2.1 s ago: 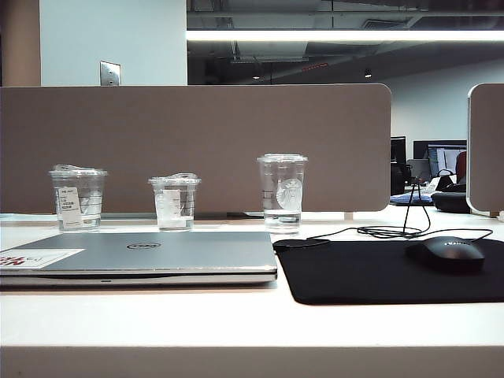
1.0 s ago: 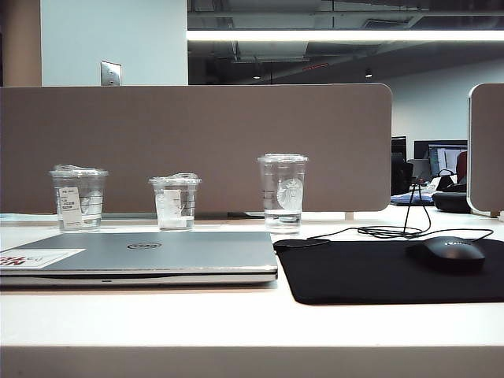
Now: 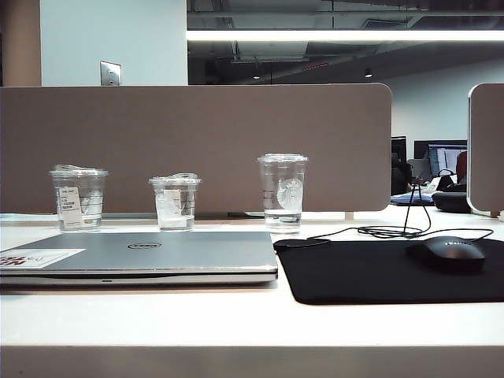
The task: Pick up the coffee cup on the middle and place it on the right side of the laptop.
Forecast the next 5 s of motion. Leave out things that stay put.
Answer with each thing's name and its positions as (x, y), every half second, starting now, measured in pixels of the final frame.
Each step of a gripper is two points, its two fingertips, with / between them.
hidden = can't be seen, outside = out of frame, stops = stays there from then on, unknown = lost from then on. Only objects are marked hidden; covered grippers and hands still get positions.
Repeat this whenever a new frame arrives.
robot's left gripper: outside (78, 88)/(125, 78) (115, 156)/(159, 146) (147, 177)/(187, 170) (149, 208)/(189, 202) (156, 211)/(196, 207) (159, 205)/(198, 201) (162, 203)/(201, 200) (163, 209)/(200, 207) (168, 209)/(195, 207) (171, 208)/(195, 206)
robot's right gripper: outside outside (433, 14)/(433, 14) (431, 22)/(431, 22) (432, 1)/(432, 1) (428, 32)/(428, 32) (426, 47)/(426, 47) (425, 51)/(425, 51) (426, 53)/(426, 53) stops

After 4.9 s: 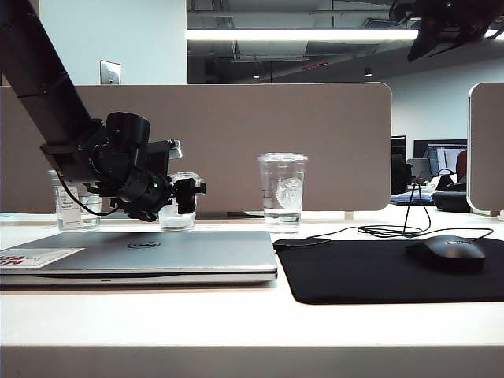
small clear lidded plastic cup: (177, 202) (181, 180) (186, 149) (210, 118) (257, 105) (308, 111) (334, 146) (352, 188) (357, 202) (361, 214) (371, 215)
robot's left gripper: (170, 208)/(194, 206) (173, 198)/(197, 195) (179, 165)/(202, 161) (206, 123)/(226, 113) (250, 123)/(267, 106) (317, 121)/(340, 105) (333, 155)/(361, 142) (351, 216)/(386, 212) (350, 210)/(384, 207) (340, 228)/(397, 219) (342, 215)/(402, 200)
robot's right gripper: (427, 55)/(427, 55) (429, 55)/(429, 55) (430, 55)/(430, 55) (433, 44)/(433, 44) (439, 31)/(439, 31) (451, 20)/(451, 20) (462, 0)/(462, 0) outside outside outside outside

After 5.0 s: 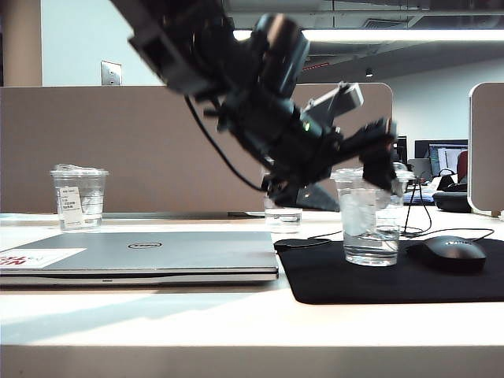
robot's left gripper: (343, 211)/(403, 196) (288, 217)/(358, 203) (214, 2)/(216, 1) outside outside outside outside outside outside outside outside

